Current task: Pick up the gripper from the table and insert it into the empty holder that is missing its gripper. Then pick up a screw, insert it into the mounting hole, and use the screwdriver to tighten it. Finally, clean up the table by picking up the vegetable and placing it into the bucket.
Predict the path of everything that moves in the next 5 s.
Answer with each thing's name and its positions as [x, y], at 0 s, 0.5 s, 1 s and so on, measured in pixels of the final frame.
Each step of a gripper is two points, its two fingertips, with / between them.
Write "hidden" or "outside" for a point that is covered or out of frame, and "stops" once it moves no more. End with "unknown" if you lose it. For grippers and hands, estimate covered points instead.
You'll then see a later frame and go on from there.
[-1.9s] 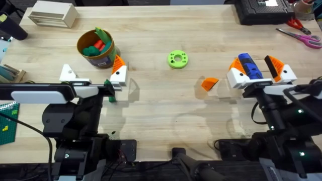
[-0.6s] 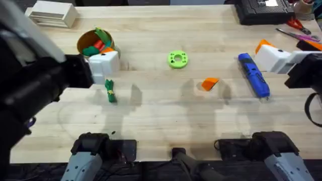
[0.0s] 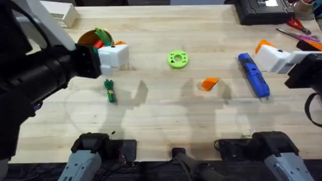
left gripper: [63, 42]/[121, 41] [72, 15]/[136, 25] [96, 38]/[154, 58] [113, 58]/[159, 76] [116, 61]/[159, 78] [122, 63]/[163, 85] [130, 67]/[167, 95] [138, 70]/[172, 104] [140, 71]/[174, 107] stops
right gripper: [262, 40]/[299, 42] [262, 40]/[299, 42] [262, 40]/[299, 42] [262, 40]/[299, 42] [262, 40]/[299, 42] [256, 45]/[291, 45] [247, 51]/[281, 49] [239, 58]/[270, 53] [218, 77]/[238, 68] [205, 90]/[217, 78] [204, 90]/[212, 81]

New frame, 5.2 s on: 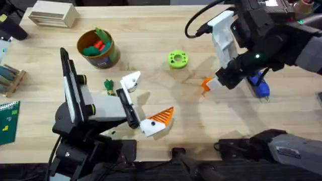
orange gripper finger: [209, 84] [224, 46] [181, 62] [168, 68] [155, 74] [144, 78] [140, 79] [137, 78] [134, 76] [135, 77] [140, 80]
left gripper: [140, 71]/[174, 107] [140, 71]/[174, 107] [140, 71]/[174, 107] [140, 71]/[173, 106] [140, 71]/[173, 105] [139, 71]/[173, 104] [137, 70]/[171, 101] [133, 69]/[169, 96] [130, 67]/[168, 92] [142, 69]/[168, 93] [156, 76]/[172, 101]
right gripper: [204, 89]/[210, 82] [226, 48]/[229, 43] [184, 61]/[187, 64] [171, 66]/[174, 70] [159, 71]/[162, 75] [147, 74]/[151, 79] [142, 75]/[146, 80] [137, 73]/[142, 79] [133, 71]/[139, 77] [132, 68]/[140, 79] [138, 66]/[147, 77]

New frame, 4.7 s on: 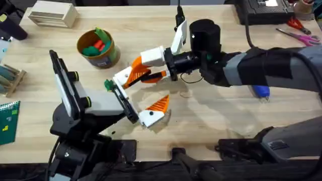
orange gripper finger: [135, 77] [144, 81] stops
left gripper: [150, 71]/[169, 95] [159, 79]/[174, 106] stops
right gripper: [132, 66]/[141, 80] [142, 66]/[150, 75] [149, 77]/[153, 86] [150, 80]/[153, 86] [149, 82]/[151, 86] [147, 81]/[150, 86] [152, 62]/[158, 72] [165, 28]/[176, 38] [167, 38]/[177, 41] [169, 56]/[176, 55] [169, 67]/[175, 62]

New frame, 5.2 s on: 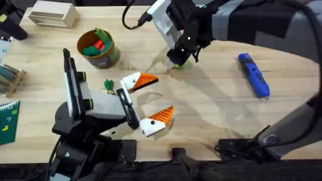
right gripper: [170, 67]/[175, 62] [171, 66]/[175, 61] [172, 62]/[174, 60] [169, 55]/[171, 53] [156, 49]/[158, 49] [139, 73]/[141, 72] [132, 82]/[134, 81] stops

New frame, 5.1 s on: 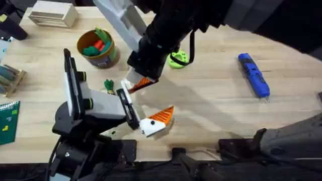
right gripper: [131, 82]/[135, 80] [130, 77]/[136, 76] [130, 74]/[136, 74] [131, 80]/[135, 79] [132, 81]/[135, 80] [134, 82]/[136, 81] [132, 80]/[134, 79] [130, 79]/[133, 78] [129, 78]/[133, 77] [130, 79]/[133, 78] [131, 81]/[134, 80]

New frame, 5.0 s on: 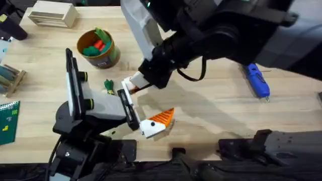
orange gripper finger: [145, 82] [145, 82] [145, 82] [147, 85] [151, 93] stops
small black screw: hidden hidden hidden [136, 85] [140, 93] stops
blue electric screwdriver: [254, 76] [254, 76] [254, 76] [254, 76] [254, 76] [254, 76] [253, 76] [257, 68] [246, 55] [223, 42] [200, 29]
left gripper: [160, 80]/[175, 108] [160, 80]/[175, 108] [160, 80]/[175, 108] [162, 83]/[173, 104] [165, 91]/[168, 95] stops
right gripper: [131, 81]/[134, 80] [147, 73]/[156, 65] [162, 64]/[178, 49] [176, 61]/[196, 44] [188, 65]/[205, 53] [229, 63]/[241, 53] [237, 69]/[247, 59] [243, 60]/[254, 53] [238, 43]/[248, 38] [220, 27]/[229, 23] [202, 11]/[209, 8]

